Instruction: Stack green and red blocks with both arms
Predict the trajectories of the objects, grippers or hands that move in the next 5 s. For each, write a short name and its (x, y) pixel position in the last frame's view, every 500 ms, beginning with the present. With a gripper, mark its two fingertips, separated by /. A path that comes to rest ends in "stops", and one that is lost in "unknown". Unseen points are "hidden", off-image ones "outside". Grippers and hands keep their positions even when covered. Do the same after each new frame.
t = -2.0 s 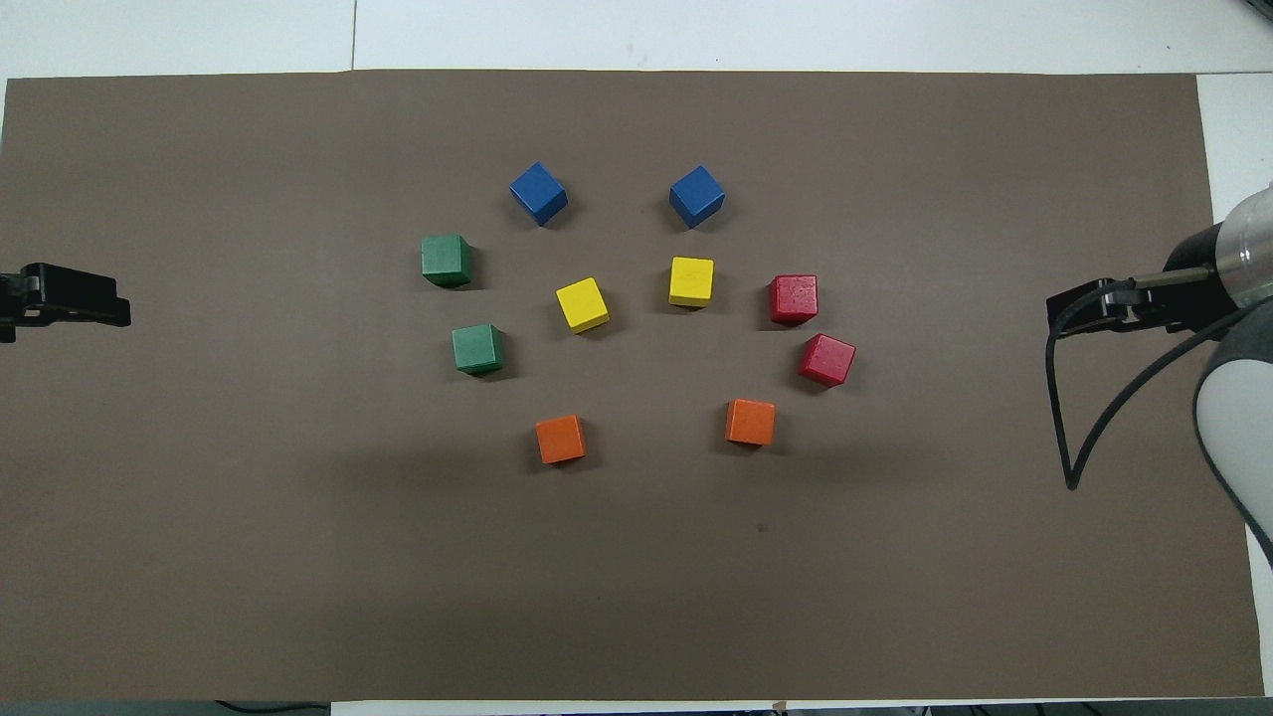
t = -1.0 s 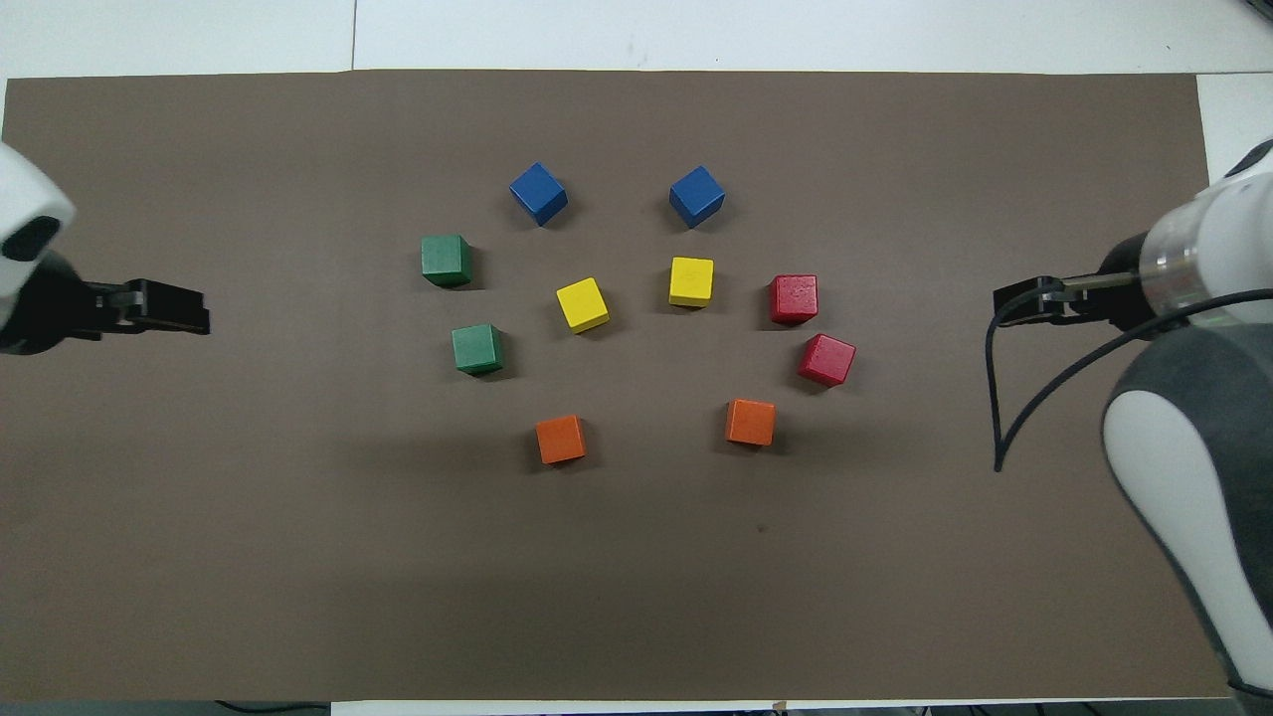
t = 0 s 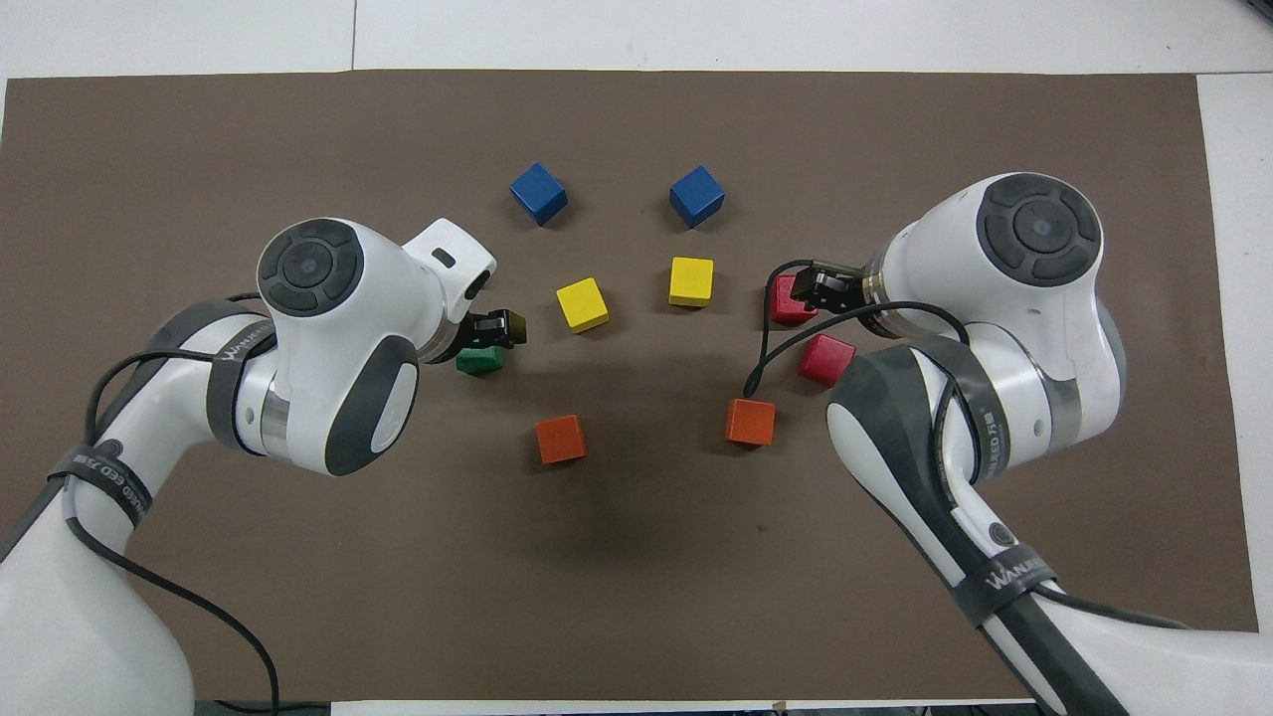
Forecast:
green block: (475, 350) (475, 350) hidden (475, 350) (427, 319) (190, 327) (145, 336) (157, 346) stops
red block: (827, 360) (827, 360) (827, 360) (827, 360) (827, 360) (824, 357) (873, 334) (963, 293) (1027, 300) (1041, 312) (1037, 316)
robot's left gripper: (503, 341)/(432, 350) (520, 346)/(452, 357) (520, 349)/(461, 359) (503, 345)/(464, 352) (378, 314)/(335, 322) (162, 345)/(118, 348) (163, 359)/(121, 359) (179, 356)/(138, 355) (182, 358)/(132, 353) (156, 334)/(84, 326) (288, 253)/(209, 258)
robot's right gripper: (885, 324)/(811, 299) (879, 336)/(807, 310) (875, 348)/(805, 323) (871, 358)/(804, 333) (870, 367)/(804, 342) (867, 374)/(801, 350) (853, 369)/(813, 360) (967, 294)/(924, 298) (1062, 297)/(1021, 306) (1064, 311)/(1024, 320) (1057, 318)/(1018, 327)

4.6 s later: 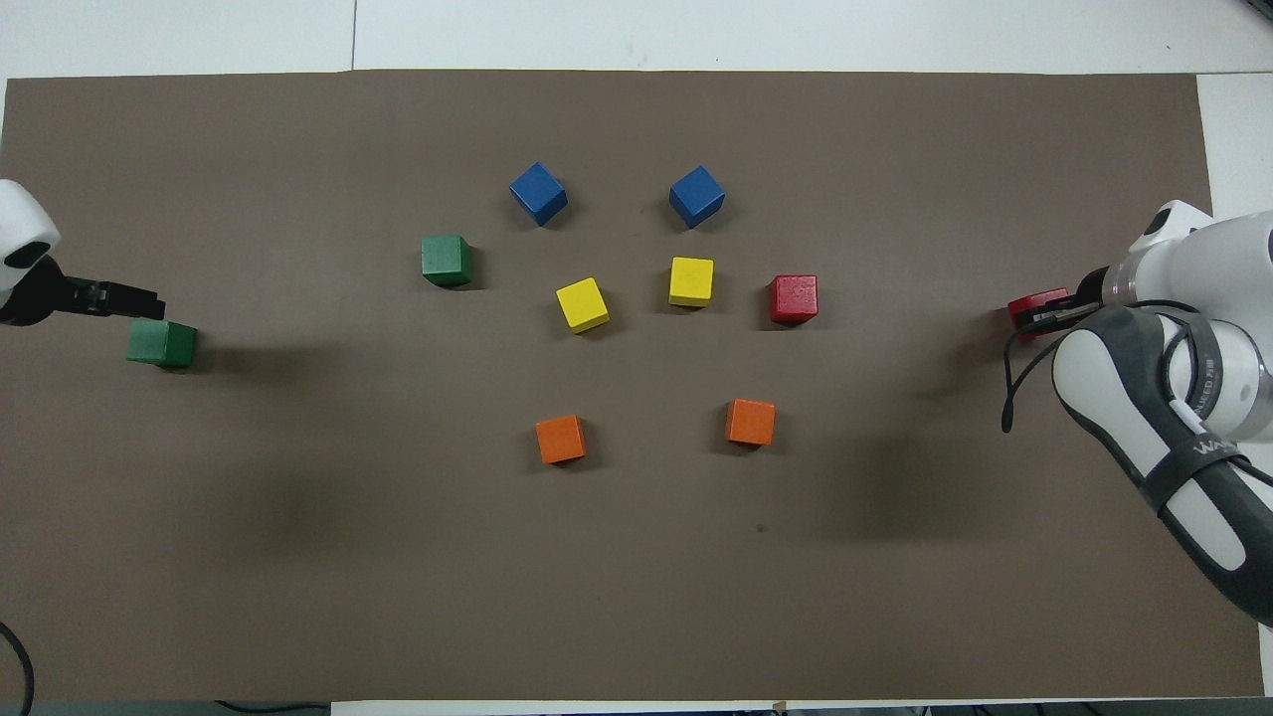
green block: (446, 261) (446, 261) (446, 261) (446, 261) (445, 261) (442, 261) (308, 259) (146, 297) (107, 330) (125, 346) (127, 343)
robot's left gripper: (154, 305)/(78, 301) (325, 245)/(246, 250) (445, 242)/(373, 244) (455, 232)/(387, 234) (464, 246)/(397, 245) (459, 247)/(421, 247) (351, 236)/(308, 237) (149, 290)/(103, 284) (129, 326)/(85, 322) (147, 335)/(105, 333) (149, 333)/(107, 331)
robot's right gripper: (1063, 312)/(1023, 321) (1056, 319)/(1016, 327) (1052, 318)/(1013, 326) (1069, 309)/(1000, 322) (1115, 272)/(1034, 287) (959, 265)/(870, 263) (846, 273)/(766, 261) (845, 279)/(769, 268) (836, 289)/(764, 279) (833, 300)/(764, 291) (817, 305)/(777, 303)

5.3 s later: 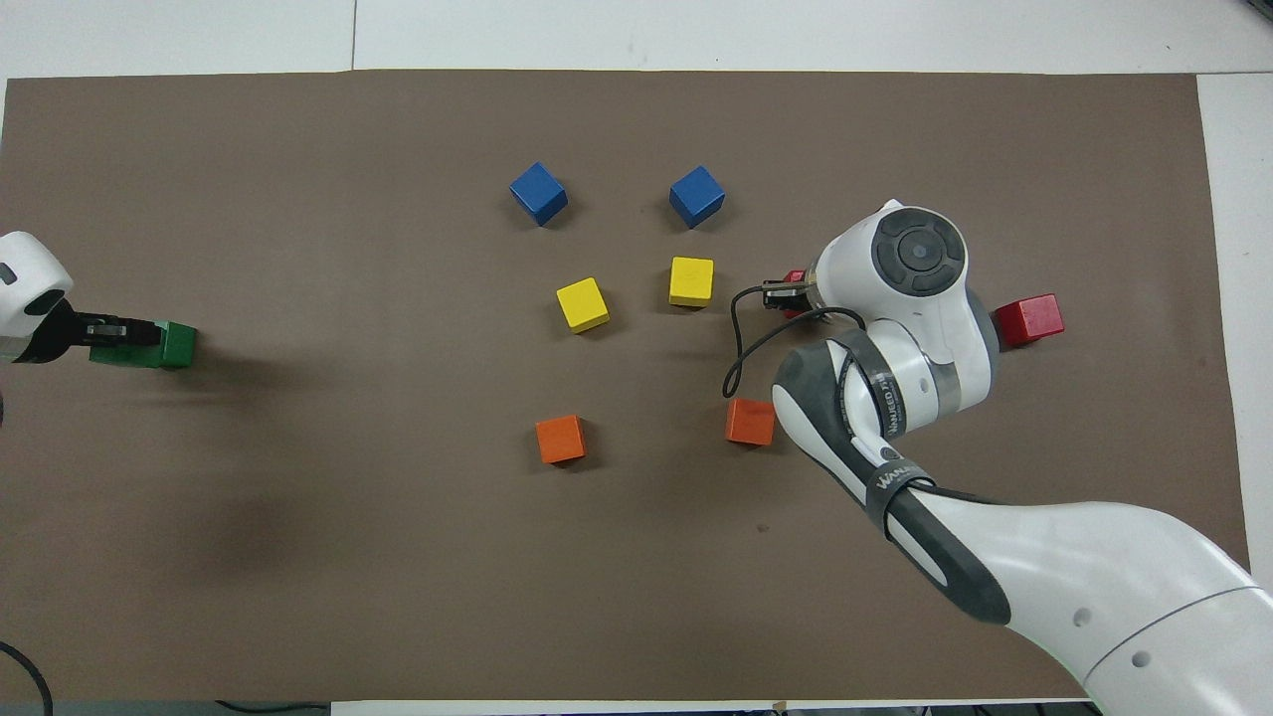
red block: (804, 294) (1076, 257) (1068, 275) (1060, 288) (1053, 288) (1049, 294) (1054, 302) (1056, 309) stops
robot's left gripper: (150, 332)/(108, 330) (158, 329)/(103, 327) (149, 322)/(75, 317) (84, 297)/outside (61, 286)/outside (60, 315)/outside (68, 341)/outside (110, 337)/(2, 343) (114, 317)/(6, 326) (115, 304)/(9, 316) (113, 302)/(6, 314)
robot's right gripper: (882, 285)/(840, 289) (1124, 267)/(1075, 281) (1111, 290)/(1066, 302) (1079, 293)/(1036, 303) (1071, 290)/(1028, 300) (1065, 298)/(1023, 306) (1076, 307)/(1034, 314) (1074, 314)/(1032, 321) (1076, 319)/(1034, 326) (1076, 319)/(1035, 327) (1092, 314)/(1022, 329)

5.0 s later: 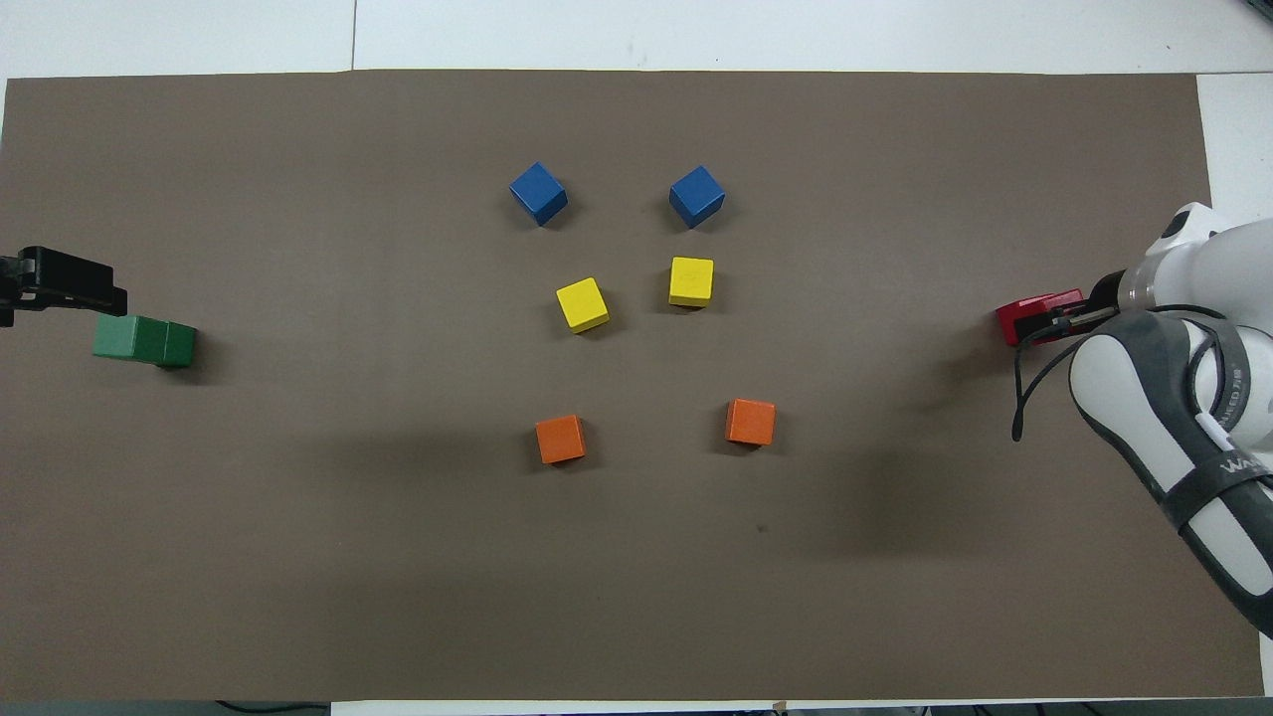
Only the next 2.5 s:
robot's right gripper: (1092, 314)/(1021, 329) (1091, 297)/(1015, 311) (1161, 314)/(1061, 335) (1217, 361)/(1107, 377) (1212, 336)/(1103, 351) (1207, 331)/(1100, 345)

